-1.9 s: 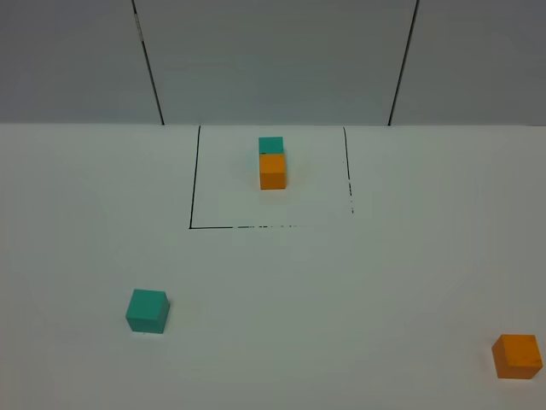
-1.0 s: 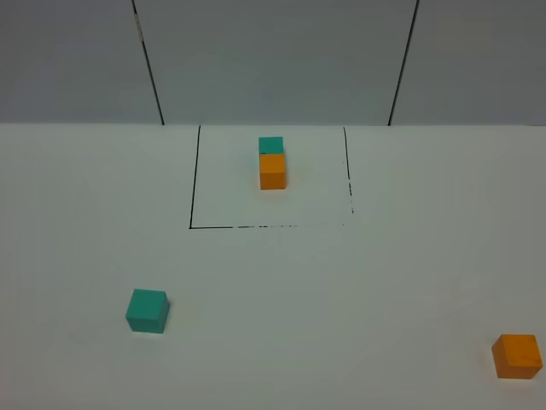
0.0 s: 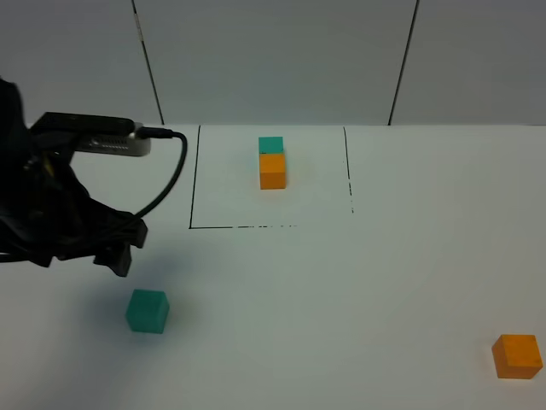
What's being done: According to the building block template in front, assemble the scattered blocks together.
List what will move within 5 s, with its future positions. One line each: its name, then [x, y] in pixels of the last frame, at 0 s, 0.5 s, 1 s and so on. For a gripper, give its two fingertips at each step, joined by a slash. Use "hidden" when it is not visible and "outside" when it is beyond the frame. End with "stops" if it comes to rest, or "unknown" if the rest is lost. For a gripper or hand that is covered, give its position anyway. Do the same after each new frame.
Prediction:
teal cube: [148, 311] [148, 311] [148, 311] [148, 311] [148, 311] [148, 311] [148, 311] [148, 311] [160, 281] [221, 221] [279, 242]
left gripper: [44, 265]/[123, 274] [76, 290]/[156, 300] [99, 303]/[172, 312] [114, 318]/[182, 325] [120, 321]/[186, 327] [119, 326]/[182, 333] [118, 329]/[180, 335] [128, 325]/[171, 330] [142, 287]/[178, 297] [211, 223]/[235, 241] [279, 239]/[283, 267]

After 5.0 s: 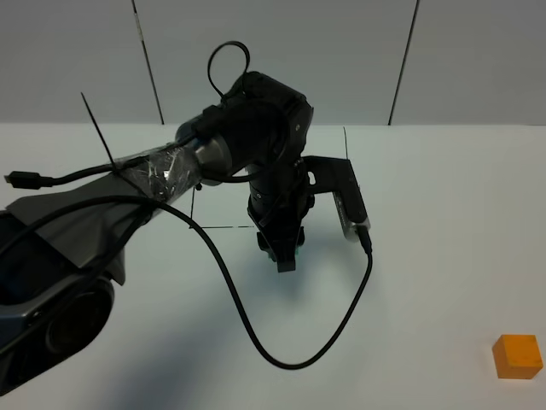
teal cube: [284, 243] [281, 264] [277, 272] stops
left gripper: [284, 240]/[287, 269] [282, 259]/[281, 293] [278, 266]/[276, 302] [276, 261]/[274, 302] [274, 235]/[278, 292] [268, 195]/[286, 228] outside outside outside outside outside

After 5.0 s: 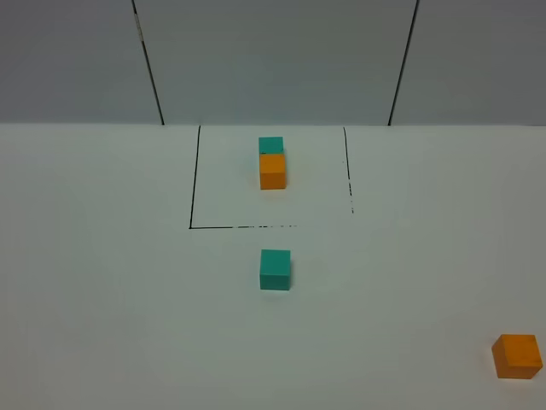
right gripper: outside outside outside outside outside outside [511, 347]/[544, 347] [496, 345]/[544, 344] [484, 348]/[544, 347] [484, 358]/[544, 356] [486, 368]/[544, 366]

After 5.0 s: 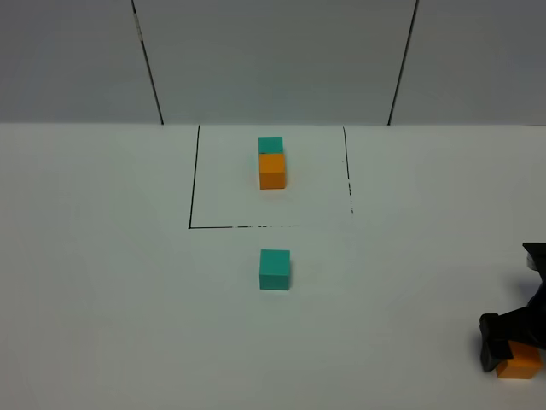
orange cube: [517, 356] [517, 356] [518, 357] [507, 344] [453, 291] [399, 239] [374, 253] [369, 262] [358, 261] [352, 260] [350, 265]
right gripper: [486, 369]/[544, 366] [485, 365]/[544, 362] [488, 369]/[544, 367] [486, 361]/[529, 351] [440, 315]/[468, 294] [394, 270]/[407, 237] [369, 278]/[380, 246] [367, 291]/[372, 257] [361, 293]/[362, 257] [358, 294]/[356, 257] [356, 296]/[353, 260]

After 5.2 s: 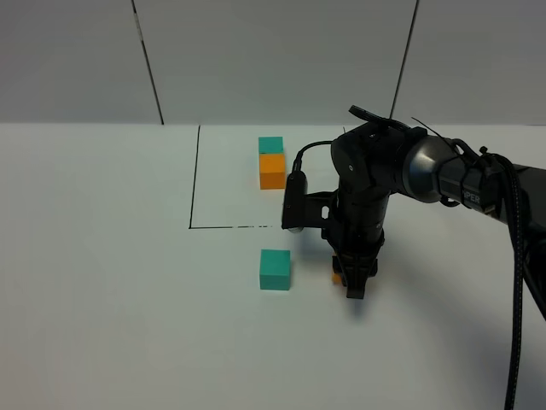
orange cube: [349, 266] [346, 267] [330, 267] [317, 271] [311, 272] [309, 271] stops
right gripper: [355, 297]/[352, 261] [350, 299]/[348, 261] [334, 298]/[332, 261] [322, 304]/[319, 265] [315, 305]/[314, 266] [313, 305]/[311, 265] [309, 305]/[308, 265] [306, 307]/[308, 261] [298, 313]/[307, 249] [294, 312]/[308, 247] [287, 286]/[305, 229]

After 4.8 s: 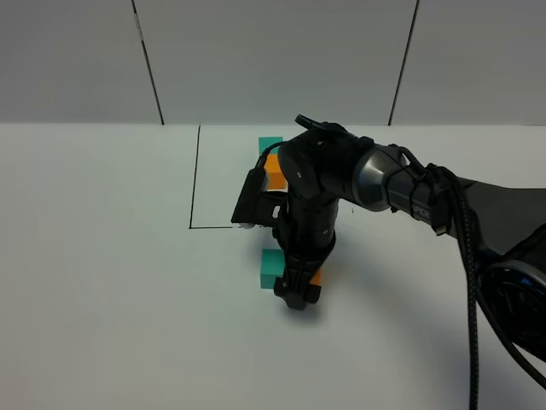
right gripper: [295, 307]/[309, 244] [281, 262]/[303, 211] [302, 183]/[319, 144] [297, 147]/[317, 116] [281, 184]/[303, 148] [288, 244]/[303, 192] [292, 291]/[300, 228] [289, 304]/[297, 240] [288, 310]/[296, 247] [286, 310]/[293, 254] [286, 313]/[292, 266]

